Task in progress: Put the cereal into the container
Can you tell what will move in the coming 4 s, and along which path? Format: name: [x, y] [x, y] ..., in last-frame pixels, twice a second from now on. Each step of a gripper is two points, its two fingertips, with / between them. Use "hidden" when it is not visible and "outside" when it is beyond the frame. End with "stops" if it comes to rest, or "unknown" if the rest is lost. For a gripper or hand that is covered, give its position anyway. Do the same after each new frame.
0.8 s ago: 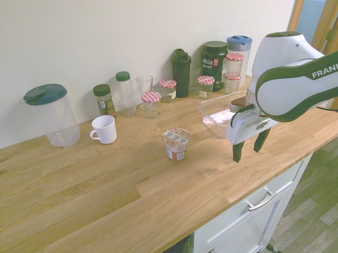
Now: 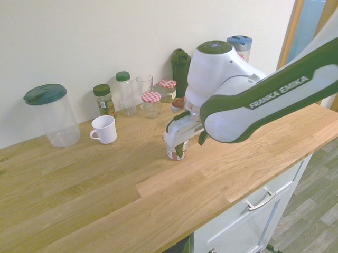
small cereal cup: [176, 144] [172, 141] [167, 138] [171, 135] [191, 101] [223, 94] [231, 106] [230, 111] [230, 111]
robot gripper: [180, 156]/[201, 145] [169, 152]/[190, 141] [157, 147]/[178, 137] [161, 143]/[181, 133] [180, 107]/[202, 101] [213, 99]/[232, 95] [221, 110]/[240, 105] [220, 115]/[239, 110] [221, 116]/[241, 111]

